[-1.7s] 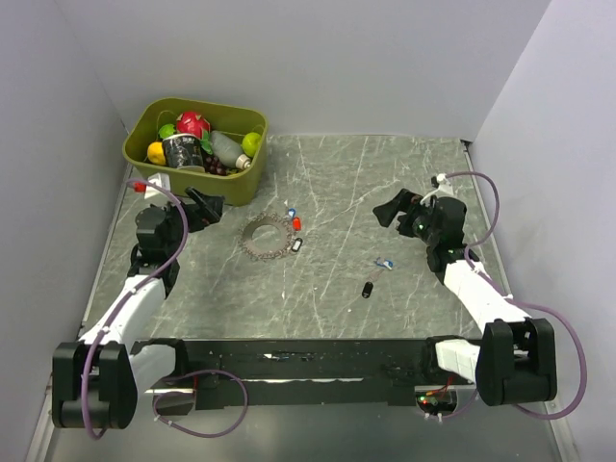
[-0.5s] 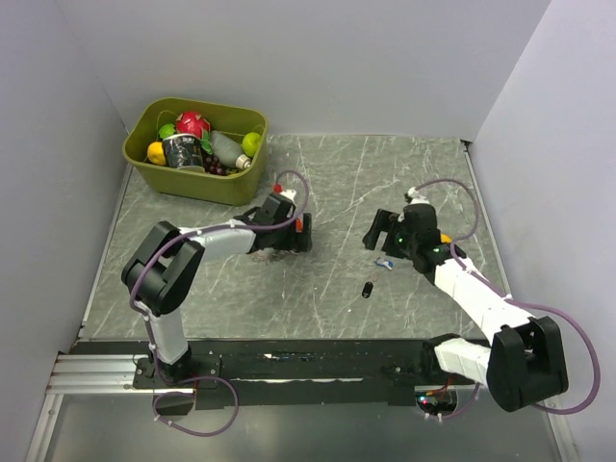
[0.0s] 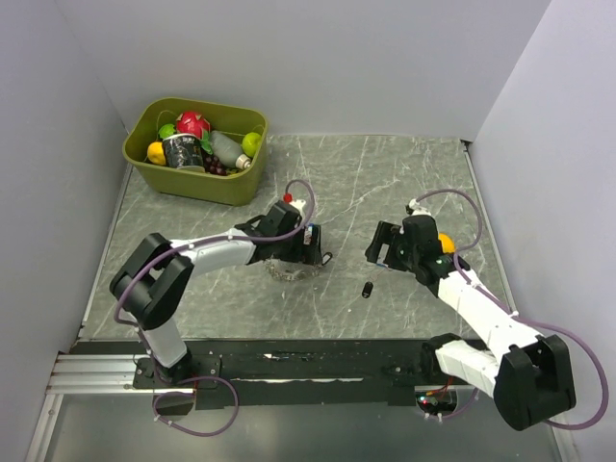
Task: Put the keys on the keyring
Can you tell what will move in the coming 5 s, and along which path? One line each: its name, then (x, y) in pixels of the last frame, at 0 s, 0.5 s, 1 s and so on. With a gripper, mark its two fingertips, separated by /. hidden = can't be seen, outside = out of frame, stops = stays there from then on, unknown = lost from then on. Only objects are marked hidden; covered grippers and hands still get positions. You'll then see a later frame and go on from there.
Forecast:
large metal keyring with tagged keys: (293, 257) (293, 257) (294, 256) (295, 256) (296, 257) (298, 257) (300, 255) (302, 252) (304, 248) (308, 241) (309, 239)
robot's left gripper: (294, 256)/(321, 261) (270, 233)/(298, 232) (250, 261)/(277, 254) (260, 257)/(282, 250) (271, 254)/(279, 252) (279, 241)/(284, 240) (262, 243)/(284, 239) (266, 269)/(282, 264) (279, 258)/(287, 255) (273, 237)/(292, 234) (273, 255)/(292, 251)
robot's right gripper: (367, 252)/(396, 259) (350, 256)/(380, 258) (329, 246)/(352, 246) (319, 249)/(326, 249) (314, 264)/(316, 264) (306, 270)/(309, 270) (311, 243)/(324, 243) (329, 245)/(336, 246) (322, 269)/(324, 269) (312, 274)/(316, 274) (339, 242)/(344, 242)

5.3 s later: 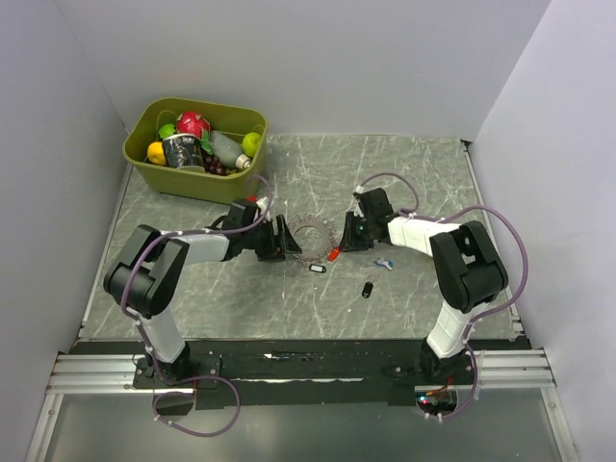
large metal keyring with tagged keys: (310, 239) (311, 240) (313, 244) (314, 244) (314, 247) (313, 252) stops
robot's left gripper: (284, 257)/(301, 252) (288, 252)/(305, 247) (277, 249)/(297, 246) (273, 258)/(291, 256) (286, 257)/(304, 257) (294, 268)/(304, 269) (300, 277)/(307, 279) (295, 279)/(305, 280) (291, 270)/(302, 271) (276, 252)/(287, 253) (277, 267)/(284, 267)
robot's right gripper: (339, 249)/(344, 249) (319, 267)/(323, 267) (313, 277)/(317, 276) (307, 237)/(307, 237) (310, 252)/(310, 252) (308, 268)/(308, 268) stops

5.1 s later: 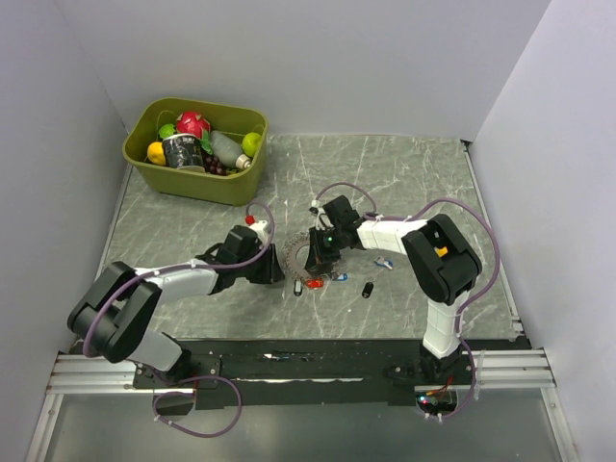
large metal keyring with tagged keys: (311, 256) (317, 264) (321, 269) (320, 267) (318, 264) (317, 259) (310, 253) (298, 247) (279, 238) (282, 241) (291, 251)
robot's left gripper: (276, 276)/(284, 277) (291, 270)/(299, 270) (302, 242)/(311, 243) (280, 244)/(297, 246) (287, 249)/(301, 250) (295, 254)/(307, 254) (304, 245)/(304, 245) (294, 241)/(294, 241) (256, 223)/(257, 223) (253, 233)/(254, 233) (280, 244)/(280, 244)
robot's right gripper: (307, 269)/(307, 269) (307, 269)/(307, 269) (307, 269)/(307, 269) (321, 272)/(329, 271) (335, 279)/(352, 279) (326, 277)/(332, 278) (325, 277)/(329, 278) (326, 268)/(337, 269) (328, 268)/(342, 269) (330, 267)/(343, 268) (333, 264)/(346, 265)

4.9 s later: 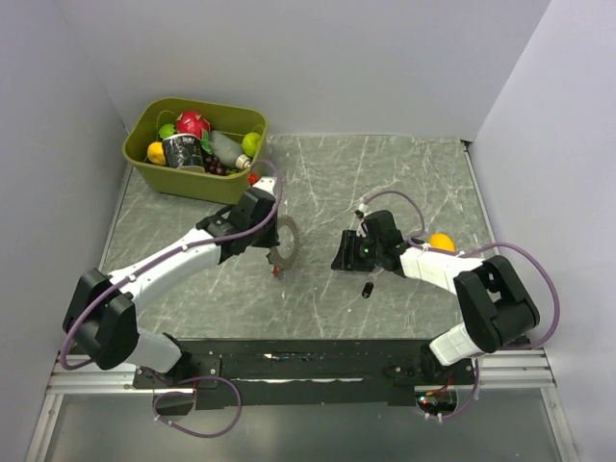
large metal keyring with tagged keys: (284, 244) (299, 257) (309, 264) (316, 269) (316, 269) (316, 269) (316, 269) (316, 268) (303, 255) (316, 262) (309, 275)
robot's left gripper: (275, 237)/(275, 237) (296, 257)/(300, 256) (277, 262)/(303, 258) (265, 262)/(284, 256) (272, 257)/(281, 253) (282, 254)/(290, 253) (290, 257)/(293, 256) (293, 253)/(293, 253) (295, 237)/(295, 237) (305, 247)/(305, 247) (311, 260)/(311, 260)
robot's right gripper: (332, 266)/(345, 267) (334, 262)/(347, 262) (330, 264)/(344, 264) (312, 262)/(320, 261) (306, 259)/(312, 258) (306, 259)/(313, 258) (307, 260)/(313, 259) (309, 255)/(317, 253) (319, 247)/(330, 243) (319, 251)/(325, 236) (314, 257)/(317, 242)

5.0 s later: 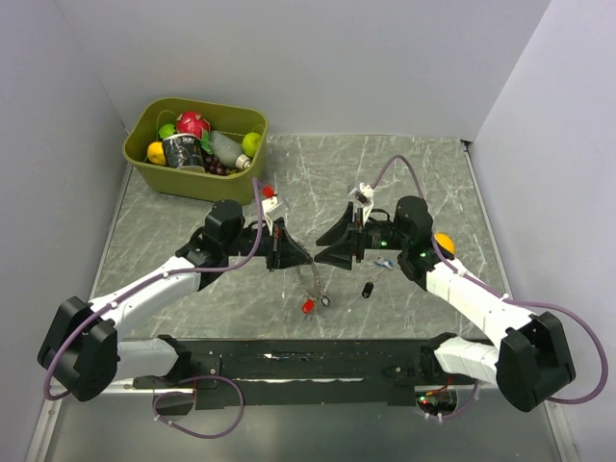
large metal keyring with tagged keys: (308, 276) (312, 279) (307, 277) (314, 278) (312, 277) (310, 277) (314, 279) (313, 269) (308, 258) (291, 244) (295, 253)
robot's left gripper: (311, 260)/(311, 260) (313, 260)/(313, 260) (313, 258)/(314, 260) (311, 243)/(313, 253) (312, 245)/(314, 251) (315, 252)/(316, 255) (317, 257)/(317, 257) (315, 253)/(315, 253) (304, 238)/(304, 238) (284, 225)/(284, 225) (292, 240)/(292, 240)
robot's right gripper: (314, 257)/(316, 242) (313, 260)/(314, 251) (314, 257)/(314, 257) (315, 256)/(315, 256) (316, 256)/(316, 256) (316, 254)/(316, 254) (317, 258)/(319, 250) (331, 249)/(346, 225) (350, 244)/(376, 239) (367, 256)/(397, 260) (364, 251)/(393, 256)

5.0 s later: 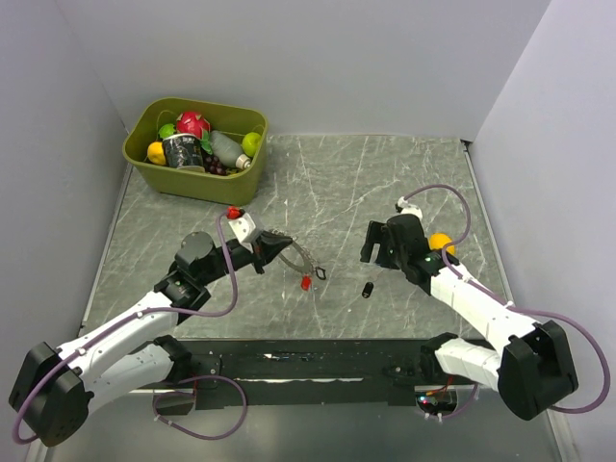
large metal keyring with tagged keys: (295, 253) (296, 260) (302, 267) (306, 269) (303, 270) (304, 270) (303, 269) (303, 270) stops
key with blue tag: hidden (384, 263) (384, 263) (384, 263) (384, 263) (384, 262) (376, 255) (362, 244) (346, 246) (344, 253) (341, 258)
robot's left gripper: (291, 239)/(291, 239) (298, 250)/(298, 250) (300, 252)/(300, 252) (301, 254)/(301, 254) (301, 257)/(301, 257) (302, 257)/(302, 257) (302, 257)/(302, 257) stops
robot's right gripper: (363, 251)/(393, 257) (378, 254)/(391, 259) (372, 254)/(379, 257) (372, 253)/(381, 256) (373, 256)/(380, 259) (376, 258)/(376, 258) (372, 257)/(372, 257) (361, 239)/(361, 239) (351, 238)/(351, 238) (346, 246)/(346, 246) (341, 253)/(341, 253)

